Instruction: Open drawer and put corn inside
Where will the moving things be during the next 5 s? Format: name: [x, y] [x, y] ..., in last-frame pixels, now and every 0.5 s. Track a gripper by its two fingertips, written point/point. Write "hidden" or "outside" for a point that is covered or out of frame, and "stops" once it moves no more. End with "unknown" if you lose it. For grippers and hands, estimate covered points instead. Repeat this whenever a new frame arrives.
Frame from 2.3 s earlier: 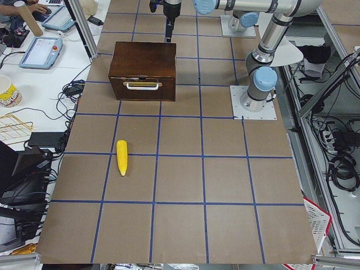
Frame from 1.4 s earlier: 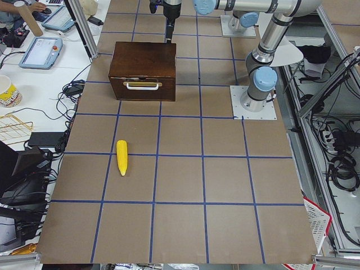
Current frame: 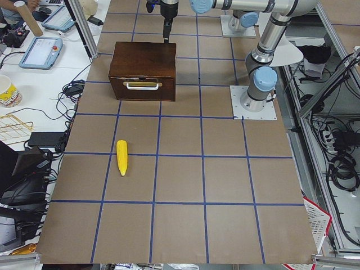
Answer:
robot's left gripper: [166, 44]/[169, 32] [154, 49]/[157, 38] [135, 71]/[138, 58] [130, 95]/[134, 82] [133, 102]/[137, 87] [136, 101]/[141, 86] [138, 101]/[141, 87] [139, 102]/[140, 87] [141, 101]/[142, 87] stops

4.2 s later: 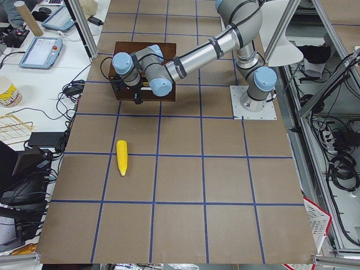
robot's left gripper: [141, 102]/[142, 87] [142, 103]/[142, 89] [142, 104]/[142, 89] [139, 106]/[140, 92] [139, 111]/[139, 96] [139, 113]/[139, 98] [139, 114]/[139, 99] [139, 116]/[139, 100] [139, 119]/[139, 104] [140, 123]/[139, 107] [140, 123]/[139, 107]

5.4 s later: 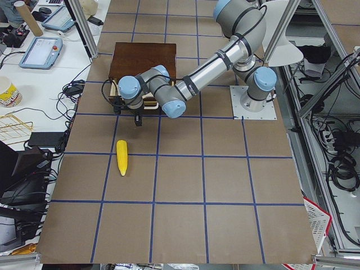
robot's left gripper: [140, 123]/[139, 107] [140, 123]/[139, 107] [138, 121]/[138, 105] [137, 116]/[137, 99] [128, 126]/[137, 111] [117, 134]/[132, 122] [110, 145]/[128, 137] [114, 152]/[132, 149] [114, 152]/[131, 150] stops

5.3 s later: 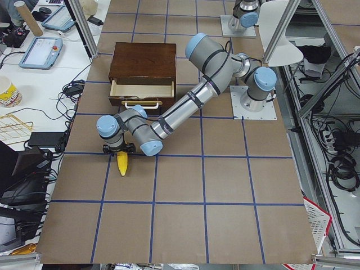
yellow corn cob: [122, 157] [121, 157] [119, 152] [117, 140] [118, 123] [120, 105] [122, 88] [128, 88] [135, 87] [141, 87] [141, 92]
robot's left gripper: [114, 155]/[131, 153] [118, 155]/[127, 154] [117, 151]/[122, 151] [114, 138]/[120, 137] [113, 119]/[119, 117] [116, 103]/[120, 100] [119, 92]/[121, 88] [129, 89]/[129, 84] [137, 90]/[137, 86] [138, 92]/[139, 88] [138, 93]/[139, 88]

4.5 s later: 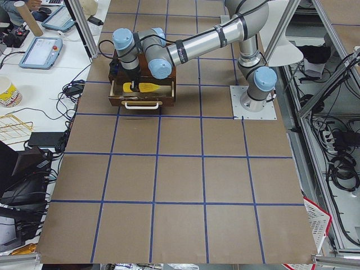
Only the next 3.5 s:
yellow corn cob: [141, 87] [141, 92] stops
robot's left gripper: [138, 92]/[139, 88] [139, 93]/[139, 88] [137, 94]/[140, 81] [140, 83]/[142, 70] [150, 52]/[152, 40] [161, 42]/[162, 30] [167, 43]/[168, 31] [168, 44]/[169, 32]

